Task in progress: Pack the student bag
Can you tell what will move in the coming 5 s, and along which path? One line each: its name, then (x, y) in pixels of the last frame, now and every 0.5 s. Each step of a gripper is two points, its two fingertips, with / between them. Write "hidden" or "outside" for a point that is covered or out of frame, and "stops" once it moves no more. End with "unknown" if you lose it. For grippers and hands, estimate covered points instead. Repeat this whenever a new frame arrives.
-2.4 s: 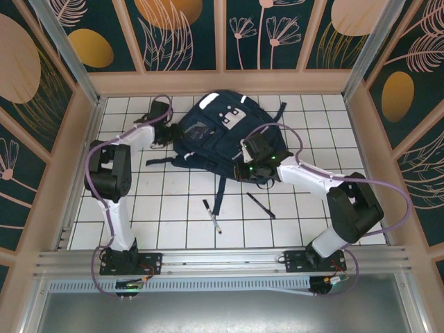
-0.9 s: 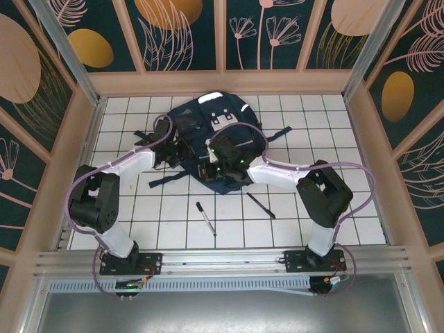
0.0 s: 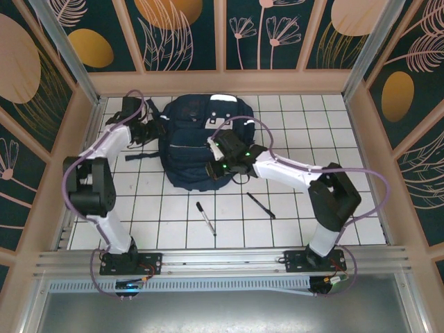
robot's left gripper: (154, 137)/(161, 133) (168, 166)/(178, 158) (169, 163)/(169, 163) (162, 158)/(162, 158) (160, 160)/(162, 159) (178, 148)/(188, 150) (210, 150)/(221, 154) (211, 153)/(211, 153) (219, 145)/(219, 145) (222, 146)/(222, 146) (222, 147)/(222, 147)
robot's right gripper: (210, 170)/(210, 170) (195, 172)/(195, 172) (194, 175)/(194, 175) (232, 159)/(232, 159) (237, 153)/(243, 151) (250, 148)/(261, 144) (262, 144)/(286, 137) (260, 152)/(281, 146) (241, 178)/(249, 161) (228, 162)/(233, 147) (225, 162)/(225, 162)

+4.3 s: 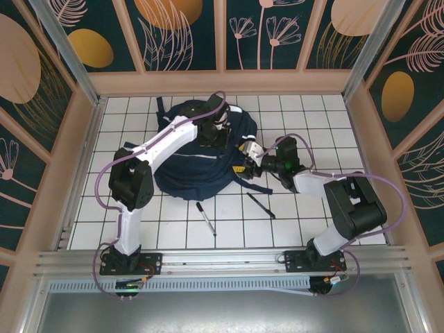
navy blue backpack: (205, 147) (205, 148) (206, 149) (207, 149) (210, 147) (210, 147) (210, 147) (210, 147) (210, 149) (211, 150) (214, 150)
robot's left gripper: (222, 146)/(222, 146) (223, 148)/(223, 148) (223, 146)/(223, 146) (225, 148)/(225, 148) (229, 138)/(231, 137) (206, 150)/(211, 151) (202, 166)/(209, 169) (210, 162)/(215, 167) (216, 165)/(217, 167) (218, 168)/(219, 171) (212, 164)/(212, 164)
robot's right gripper: (234, 167)/(240, 150) (226, 164)/(228, 156) (225, 166)/(225, 166) (210, 179)/(210, 177) (212, 188)/(216, 180) (229, 166)/(231, 152) (225, 170)/(225, 166) (224, 161)/(224, 161) (226, 163)/(226, 163) (226, 164)/(226, 164) (229, 161)/(229, 161)

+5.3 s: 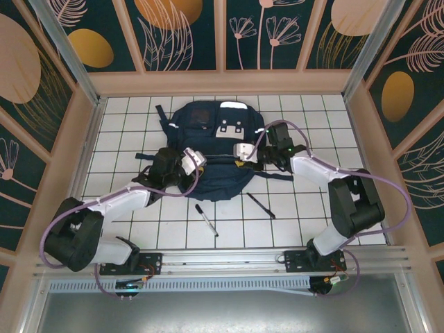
navy blue backpack: (216, 149) (216, 149) (220, 149) (224, 150) (223, 150) (223, 150) (223, 150) (223, 150) (223, 150) (223, 150) (226, 145)
black pen: (261, 205) (261, 205) (262, 206) (264, 207) (265, 207) (265, 207) (266, 207) (266, 207) (267, 199) (268, 189) (254, 182)
robot's left gripper: (200, 167)/(200, 167) (204, 167)/(204, 167) (192, 164)/(192, 164) (205, 171)/(205, 171) (186, 160)/(186, 160) (179, 146)/(186, 156) (204, 150)/(206, 166) (205, 156)/(205, 174) (212, 158)/(213, 177) (217, 165)/(217, 170) (227, 150)/(227, 150)
robot's right gripper: (236, 162)/(236, 157) (219, 169)/(219, 157) (232, 160)/(232, 156) (210, 174)/(210, 165) (212, 169)/(212, 168) (221, 167)/(234, 146) (258, 191)/(276, 193) (259, 206)/(272, 207) (270, 205)/(270, 205) (269, 188)/(269, 188) (253, 181)/(253, 181)

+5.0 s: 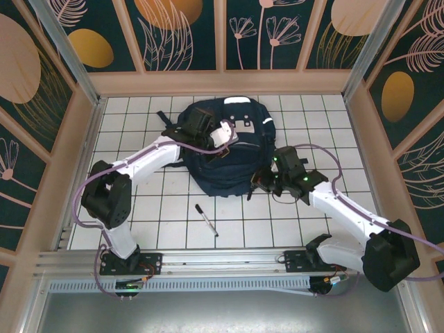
navy blue backpack: (226, 145) (230, 151) (229, 150) (228, 149) (228, 148) (228, 148) (228, 148) (228, 148) (227, 151) (226, 157) (226, 162)
white marker with black cap: (207, 220) (207, 220) (207, 220) (208, 220) (212, 210) (231, 160) (236, 149) hidden hidden hidden hidden
robot's left gripper: (227, 150)/(227, 150) (236, 139)/(236, 139) (232, 136)/(232, 136) (224, 133)/(224, 133) (223, 136)/(223, 136) (223, 136)/(223, 136) (224, 135)/(224, 135) (205, 123)/(215, 129) (202, 120)/(210, 125) (206, 155)/(212, 159) (216, 156)/(221, 166)
robot's right gripper: (254, 181)/(254, 181) (243, 156)/(243, 158) (235, 156)/(244, 167) (199, 226)/(212, 222) (211, 223)/(211, 223) (229, 164)/(229, 164) (230, 144)/(234, 155) (246, 150)/(255, 160) (252, 159)/(262, 166) (263, 149)/(268, 151) (271, 141)/(281, 146)

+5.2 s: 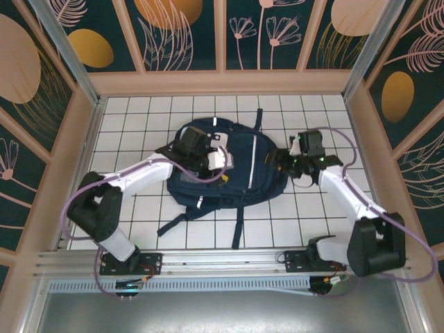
navy blue backpack: (225, 164) (227, 164) (230, 164) (230, 164) (230, 164) (227, 163) (220, 160) (231, 155) (228, 154) (225, 154) (216, 152)
robot's left gripper: (226, 164)/(227, 178) (231, 183)/(230, 193) (236, 182)/(236, 182) (236, 176)/(236, 184) (235, 172)/(234, 187) (236, 177)/(236, 177) (222, 170)/(222, 170) (200, 151)/(201, 166) (216, 163)/(215, 176) (212, 172)/(212, 172) (189, 153)/(190, 166)
robot's right gripper: (268, 161)/(278, 167) (253, 187)/(263, 193) (248, 191)/(257, 194) (246, 191)/(250, 193) (249, 186)/(249, 186) (255, 183)/(255, 183) (262, 172)/(262, 172) (226, 184)/(226, 184) (223, 185)/(223, 185) (253, 176)/(253, 176) (243, 178)/(243, 178)

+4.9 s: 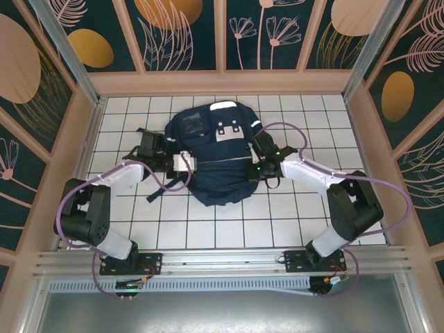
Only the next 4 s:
navy blue backpack: (216, 151) (216, 155) (215, 157) (213, 158) (211, 160) stops
robot's left gripper: (194, 162)/(194, 167) (202, 164)/(200, 181) (208, 171)/(208, 171) (208, 173)/(208, 173) (199, 182)/(199, 182) (200, 164)/(201, 185) (126, 155)/(152, 157) (123, 156)/(148, 154) (122, 153)/(147, 151)
robot's right gripper: (251, 175)/(251, 175) (227, 180)/(227, 180) (223, 181)/(223, 181) (252, 170)/(254, 169) (266, 158)/(273, 155) (276, 143)/(298, 142) (301, 155)/(326, 159) (299, 153)/(323, 156) (300, 149)/(324, 152)

